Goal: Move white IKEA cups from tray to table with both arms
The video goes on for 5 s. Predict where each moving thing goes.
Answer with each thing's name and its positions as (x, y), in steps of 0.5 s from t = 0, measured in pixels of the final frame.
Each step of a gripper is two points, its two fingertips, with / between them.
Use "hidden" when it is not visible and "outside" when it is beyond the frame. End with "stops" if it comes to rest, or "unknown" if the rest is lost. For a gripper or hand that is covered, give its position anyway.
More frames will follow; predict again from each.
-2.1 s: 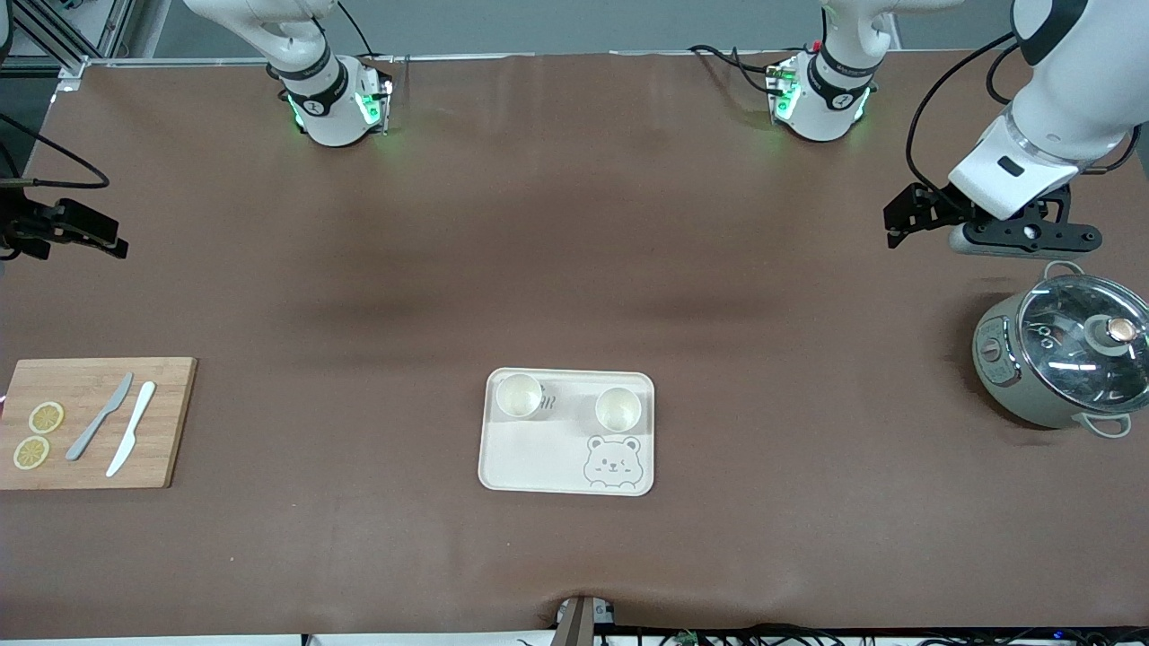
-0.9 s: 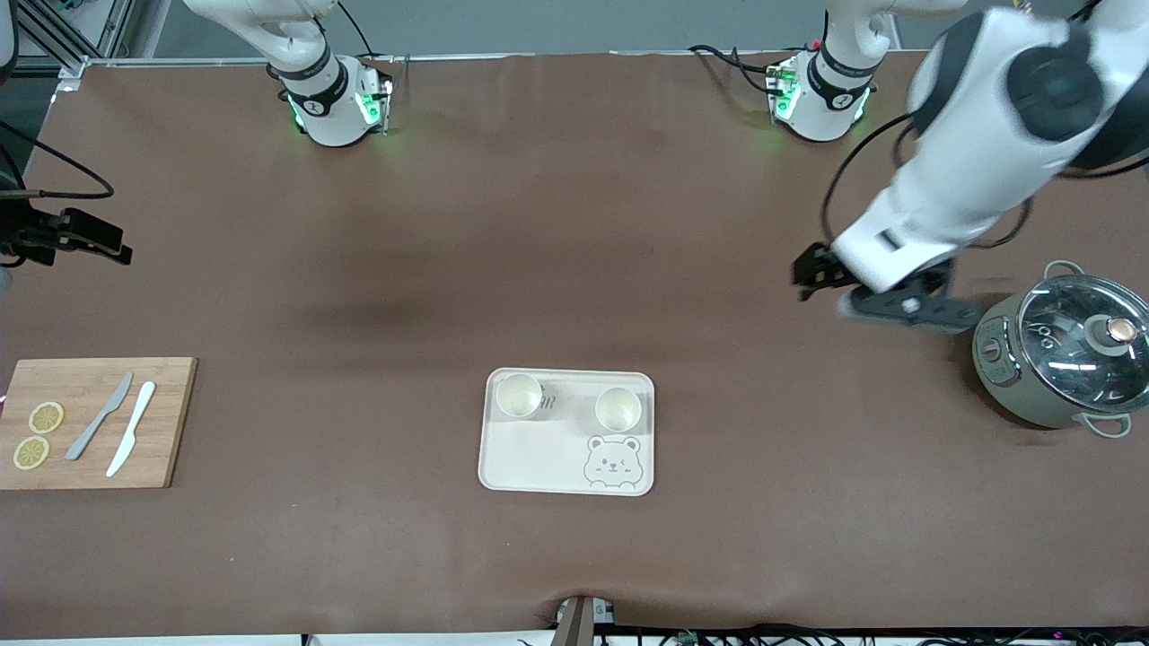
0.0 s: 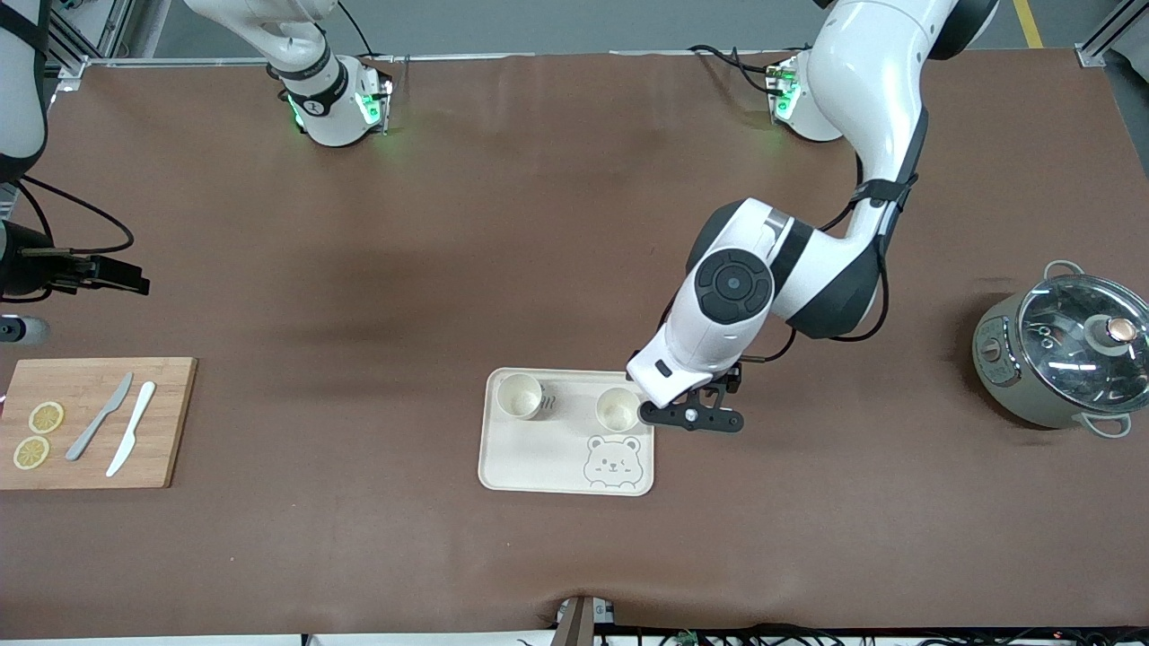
white cup: (618, 409) (618, 409) (618, 409) (618, 409) (618, 409) (618, 409) (617, 412) (616, 416) (622, 416) (644, 407) (713, 366)
robot's left gripper: (646, 383)/(704, 390) (630, 402)/(684, 409) (618, 410)/(670, 418) (616, 417)/(666, 425) (613, 417)/(663, 424) (611, 415)/(660, 422) (622, 422)/(644, 424) (629, 426)/(631, 426) (628, 429)/(630, 429) (655, 414)/(657, 414) (741, 364)/(743, 365)
robot's right gripper: (79, 287)/(145, 288) (80, 295)/(146, 295) (110, 313)/(172, 313) (130, 326)/(189, 328) (183, 322)/(233, 337) (267, 319)/(313, 347) (291, 324)/(333, 354) (291, 324)/(333, 354) (289, 323)/(331, 354) (293, 323)/(334, 355) (334, 327)/(372, 364)

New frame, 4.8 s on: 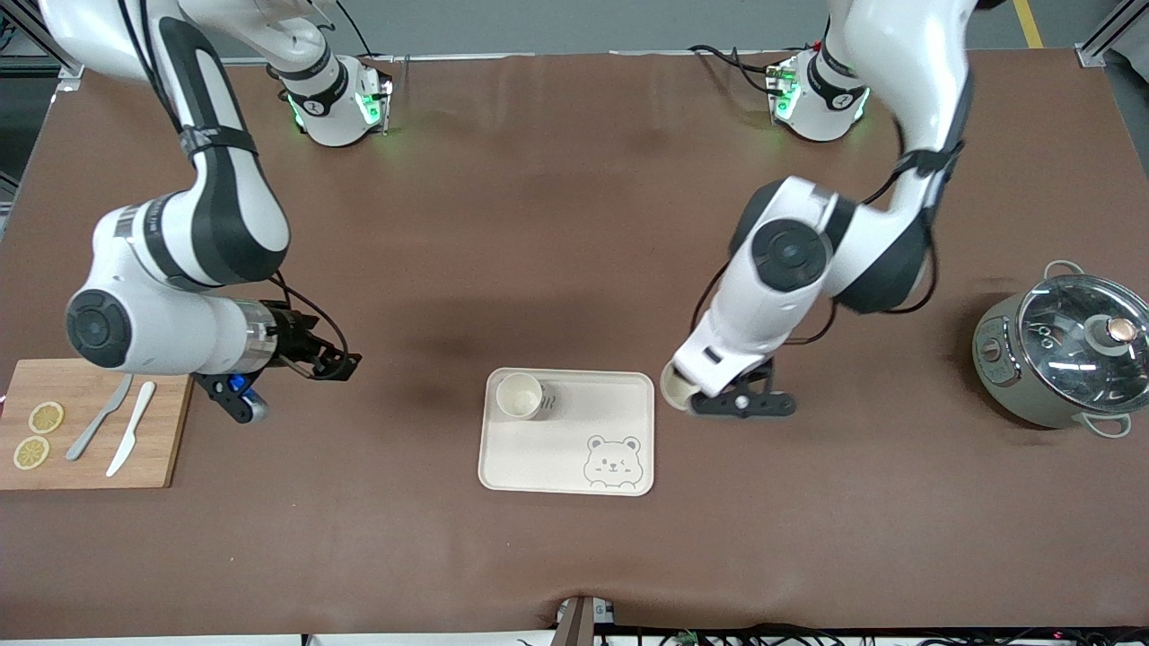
white cup: (684, 384) (761, 335) (819, 320) (821, 325) (819, 334) (820, 343) stops
robot's left gripper: (705, 388)/(707, 388) (782, 335)/(785, 335) (844, 327)/(846, 328) (836, 332)/(839, 333) (841, 346)/(843, 347) (836, 352)/(838, 353) (835, 352)/(837, 352) (826, 354)/(829, 355) (812, 352)/(850, 362) (813, 351)/(861, 364) (827, 335)/(877, 348)
robot's right gripper: (317, 324)/(357, 359) (348, 331)/(385, 368) (386, 334)/(420, 374) (417, 341)/(448, 382) (440, 341)/(469, 383) (466, 339)/(494, 380) (479, 346)/(503, 388) (494, 346)/(518, 387) (499, 354)/(515, 383) (505, 366)/(514, 383) (510, 376)/(511, 377)

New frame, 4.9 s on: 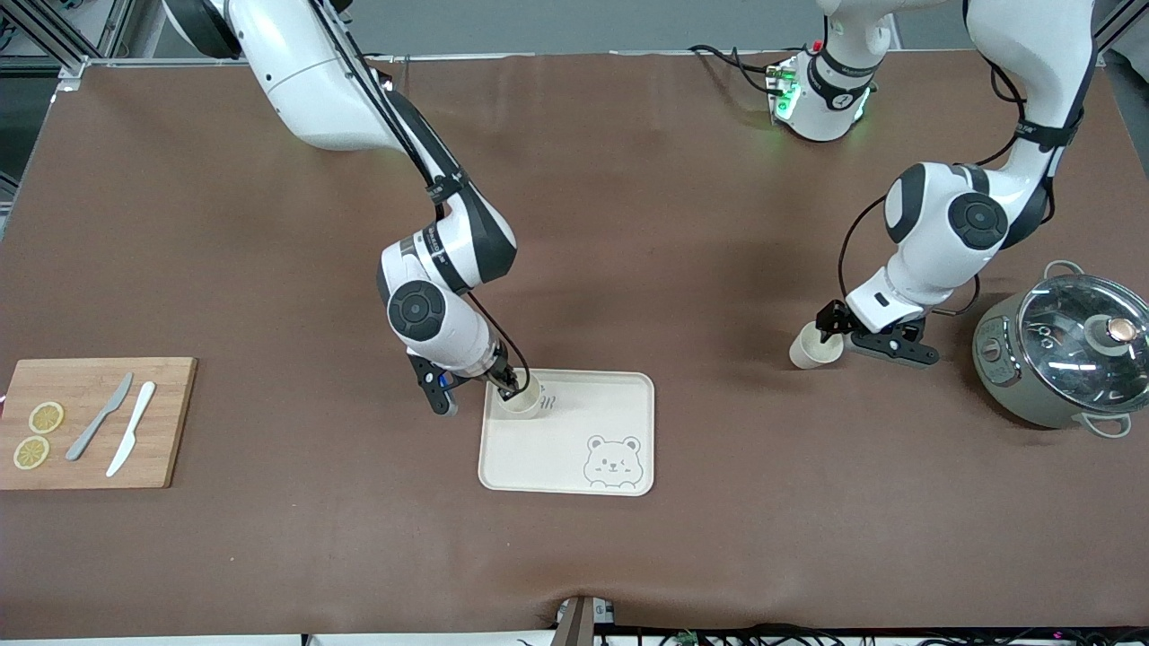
white cup: (521, 395) (495, 391) (469, 387) (443, 383) (388, 372) (331, 360) (283, 352) (259, 353) stops
robot's left gripper: (824, 340)/(874, 353) (816, 330)/(868, 341) (803, 322)/(858, 333) (810, 321)/(868, 333) (833, 298)/(898, 311) (841, 286)/(910, 296) (846, 287)/(915, 293) (853, 289)/(922, 293) (862, 288)/(932, 291) (878, 291)/(949, 292) (878, 286)/(949, 287)
robot's right gripper: (508, 372)/(512, 378) (509, 382)/(510, 383) (490, 382)/(490, 383) (432, 370)/(433, 371) (386, 359)/(387, 360) (315, 350)/(317, 350) (249, 351)/(250, 351) (231, 351)/(232, 351) stops

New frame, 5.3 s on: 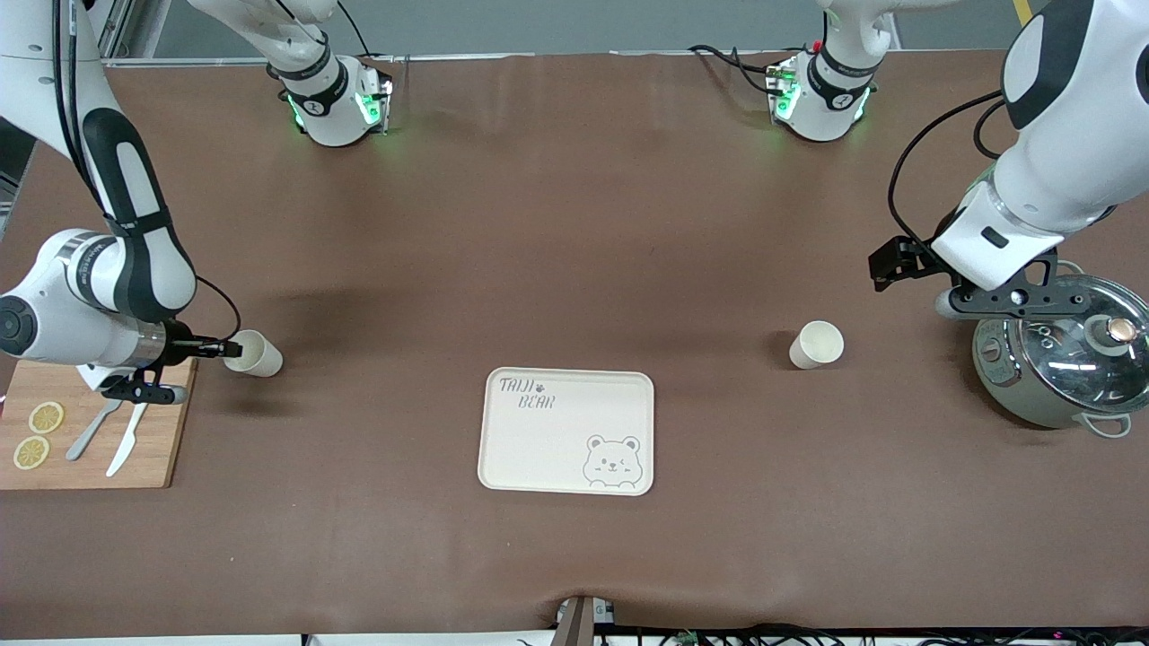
robot's left gripper: (879, 286)/(950, 286) (881, 287)/(952, 287) (899, 274)/(973, 278) (904, 255)/(978, 259) stops
robot's right gripper: (217, 348)/(237, 350) (202, 338)/(245, 341) (177, 344)/(223, 346) (140, 348)/(192, 348) (116, 360)/(174, 357) (103, 363)/(165, 359) (71, 327)/(138, 321) (43, 291)/(114, 287) (59, 259)/(127, 264) (78, 243)/(143, 251) (68, 241)/(134, 249)

